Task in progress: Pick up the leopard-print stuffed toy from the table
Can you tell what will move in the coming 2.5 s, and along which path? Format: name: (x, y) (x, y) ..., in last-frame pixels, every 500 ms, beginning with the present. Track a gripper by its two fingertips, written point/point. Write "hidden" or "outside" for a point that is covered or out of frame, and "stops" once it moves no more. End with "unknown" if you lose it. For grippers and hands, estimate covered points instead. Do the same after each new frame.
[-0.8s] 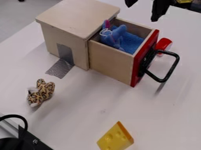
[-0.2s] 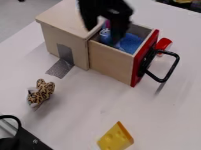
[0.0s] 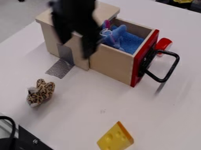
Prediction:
leopard-print stuffed toy: (41, 93) (41, 93) (40, 93) (39, 83) (36, 34) (56, 0)
robot gripper: (63, 43)/(86, 58) (42, 67)/(62, 82) (30, 86)/(47, 99) (31, 85)/(44, 96) (28, 36)/(42, 47) (50, 0)/(61, 2)

